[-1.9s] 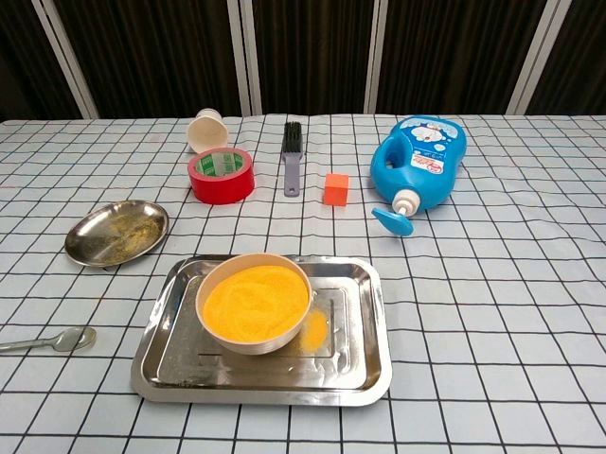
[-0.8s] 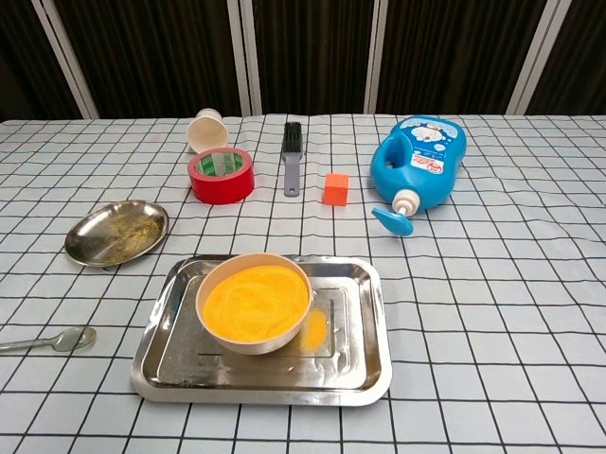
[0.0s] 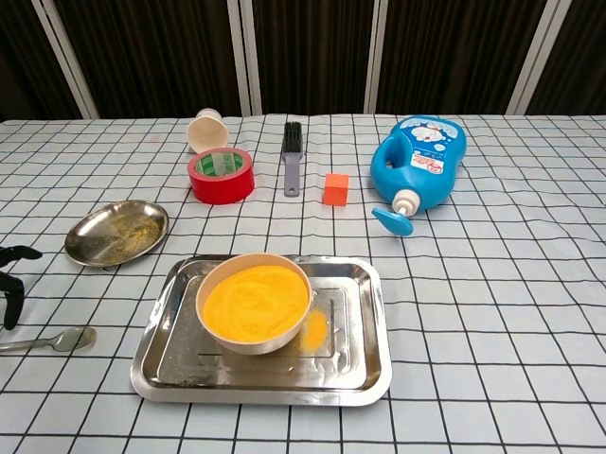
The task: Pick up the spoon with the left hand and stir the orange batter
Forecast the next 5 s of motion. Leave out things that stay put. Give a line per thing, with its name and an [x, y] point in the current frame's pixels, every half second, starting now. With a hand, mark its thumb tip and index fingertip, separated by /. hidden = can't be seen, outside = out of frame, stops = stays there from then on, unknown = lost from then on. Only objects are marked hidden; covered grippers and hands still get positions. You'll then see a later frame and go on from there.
clear plastic spoon: [51, 341] [51, 341] [49, 342] [51, 332] [98, 261] [177, 269] [225, 278] stops
left robot hand: [0, 348]/[9, 328] [5, 353]/[11, 338] [6, 355]/[13, 340] [14, 336]/[23, 323] [63, 260]/[70, 251] [141, 267]/[148, 257] [184, 286]/[209, 243] [168, 250]/[208, 181] [185, 278]/[197, 249] [193, 277]/[202, 257] [194, 280]/[203, 264]

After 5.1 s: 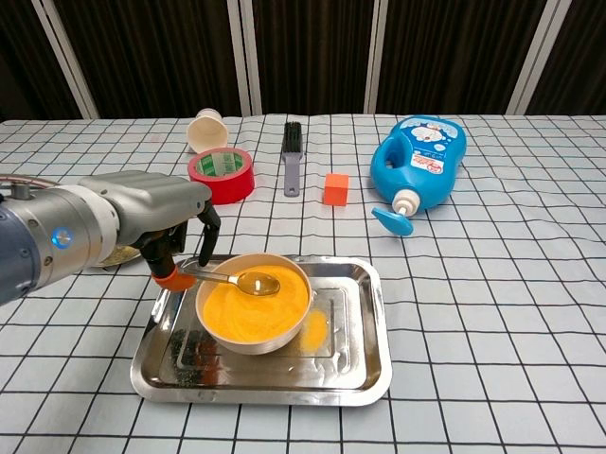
clear plastic spoon: [225, 278] [232, 286] [233, 265] [237, 233] [234, 243] [247, 255] [244, 256] [234, 246] [243, 257] [254, 268] [257, 263]
left robot hand: [194, 281]/[203, 265] [197, 278]/[202, 270] [199, 253]/[203, 246] [211, 206]/[218, 200] [216, 215]/[225, 209] [229, 222]/[240, 219] [225, 222]/[235, 218] [216, 213]/[226, 210] [226, 228]/[237, 224] [241, 242]/[251, 236] [240, 230]/[250, 226]

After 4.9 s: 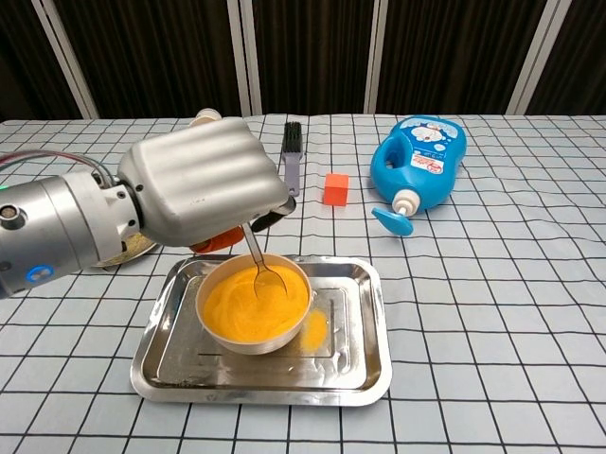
clear plastic spoon: [260, 264] [245, 261] [252, 258] [257, 257] [260, 274] [250, 286] [237, 266] [241, 252] [250, 269] [246, 271] [239, 261]
left robot hand: [243, 232]/[253, 227] [228, 225]/[238, 221] [242, 231]/[257, 228] [243, 225]/[257, 220] [245, 236]/[260, 231] [237, 248]/[252, 244] [223, 230]/[237, 227] [223, 215]/[234, 210] [236, 233]/[246, 228] [232, 236]/[245, 232] [225, 227]/[238, 223]

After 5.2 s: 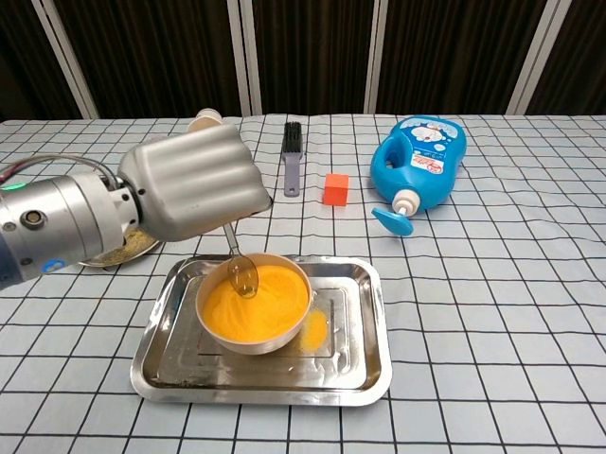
clear plastic spoon: [236, 253] [234, 250] [238, 258] [248, 269] [254, 269] [251, 260] [258, 240] [246, 246] [225, 245] [186, 223] [122, 210]
left robot hand: [222, 219]/[234, 216] [223, 217]/[235, 213] [229, 232]/[243, 229] [239, 245]/[254, 241] [244, 241]/[259, 237] [240, 230]/[255, 226] [247, 209]/[263, 205] [237, 221]/[253, 218] [211, 218]/[225, 214] [165, 197]/[173, 191] [100, 198]/[106, 190]

